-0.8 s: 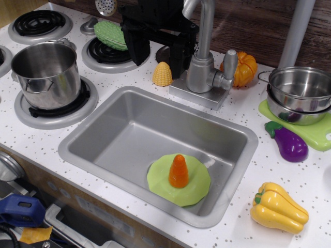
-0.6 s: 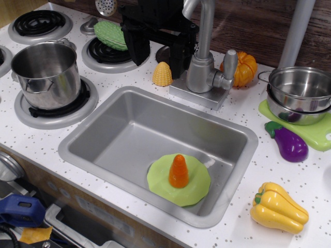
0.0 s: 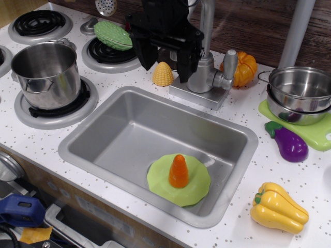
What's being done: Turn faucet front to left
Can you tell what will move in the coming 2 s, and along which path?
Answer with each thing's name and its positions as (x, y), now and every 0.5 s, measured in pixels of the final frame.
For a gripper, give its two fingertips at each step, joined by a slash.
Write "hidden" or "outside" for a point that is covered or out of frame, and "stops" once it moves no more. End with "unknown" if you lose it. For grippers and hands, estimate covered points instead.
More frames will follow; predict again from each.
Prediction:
black robot gripper: (147, 70)/(184, 82) (146, 58)/(181, 72) (145, 46)/(173, 59) (141, 36)/(159, 47) (140, 26)/(151, 35)

